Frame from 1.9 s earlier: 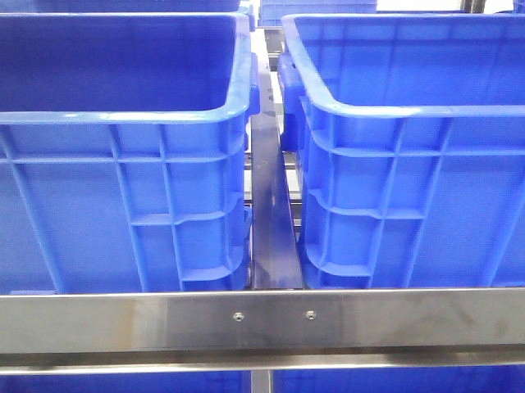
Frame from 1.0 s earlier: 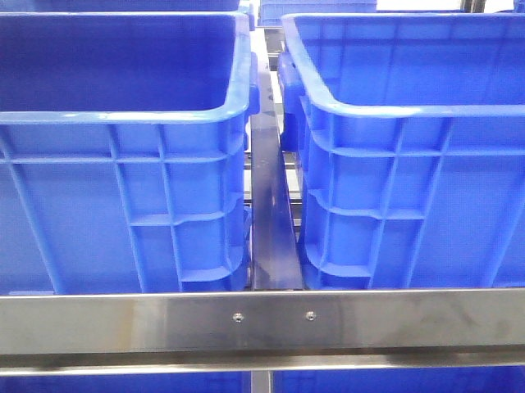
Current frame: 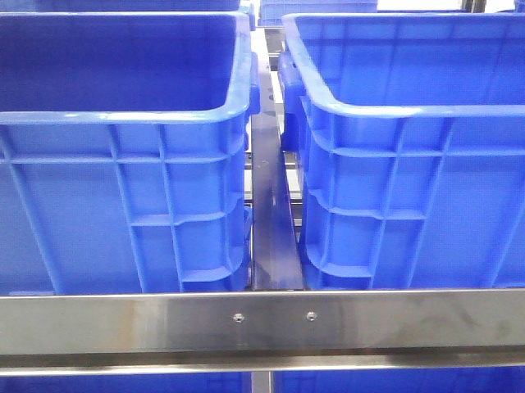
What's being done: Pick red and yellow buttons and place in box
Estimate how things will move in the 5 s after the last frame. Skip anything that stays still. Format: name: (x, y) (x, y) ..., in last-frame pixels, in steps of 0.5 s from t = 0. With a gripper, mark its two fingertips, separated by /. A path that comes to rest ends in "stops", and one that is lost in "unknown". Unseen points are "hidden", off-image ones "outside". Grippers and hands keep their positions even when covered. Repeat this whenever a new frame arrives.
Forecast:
yellow push button: hidden hidden hidden hidden (20, 124) (100, 52) (224, 23) (283, 17) stops
left gripper: outside outside (0, 147)/(22, 143) (0, 170)/(17, 168) (0, 147)/(21, 144) (80, 60)/(106, 71) (209, 26)/(236, 41) (271, 18)/(298, 32) (273, 21)/(300, 36) stops

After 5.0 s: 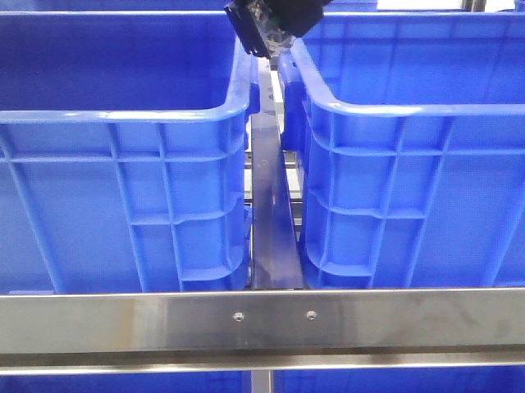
yellow push button: (285, 19) (285, 19) (285, 20) (285, 20) (285, 20) hidden hidden (427, 102) (419, 110) (412, 115) (412, 115)
left gripper: (273, 21)/(300, 36) (273, 22)/(300, 37) (273, 22)/(300, 37) (273, 22)/(300, 38) (246, 29)/(323, 43) (240, 31)/(318, 49) stops
right gripper: outside outside outside (316, 0)/(336, 11) (316, 0)/(335, 11) outside outside (413, 84)/(445, 85) (403, 95)/(439, 94) (395, 102)/(439, 99) (424, 60)/(474, 57)

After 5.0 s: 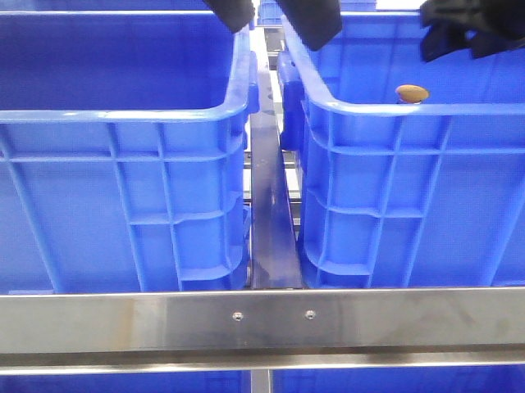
red push button: hidden hidden hidden hidden hidden hidden hidden (164, 20) (262, 7) (286, 4) (286, 5)
left gripper: (240, 31)/(318, 49) (240, 29)/(320, 47) (131, 35)/(218, 37) (22, 40)/(116, 27) (58, 118)/(145, 116) (77, 148)/(137, 147) (91, 159)/(127, 157) (136, 51)/(163, 60) (247, 8)/(273, 20) (272, 4)/(298, 17) (272, 5)/(298, 18)

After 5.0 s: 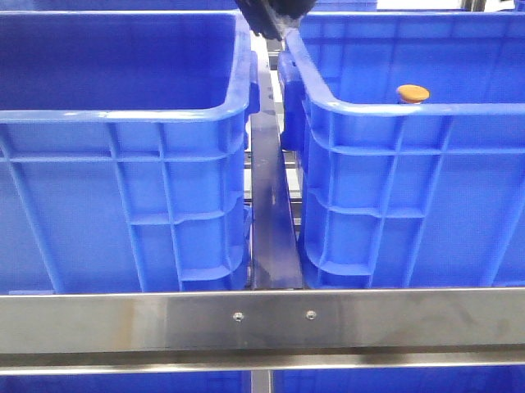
red push button: (286, 5) (286, 5) (288, 2) (288, 2) (428, 14) (503, 56) (506, 97) (497, 113) stops
left gripper: (272, 5)/(298, 18) (272, 5)/(298, 18) (274, 1)/(299, 13) (235, 9)/(327, 21) (231, 14)/(324, 28) stops
right gripper: outside outside outside outside outside (502, 52)/(523, 56) (488, 75)/(519, 77) (472, 98)/(516, 100) (470, 100)/(520, 102) outside outside

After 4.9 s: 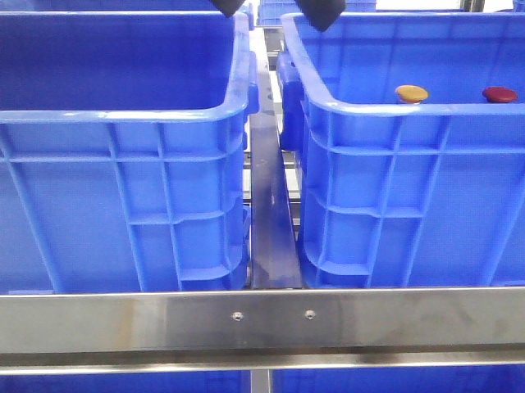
left gripper: (230, 16)/(323, 31) (239, 11)/(321, 21) outside outside outside outside outside outside outside outside outside

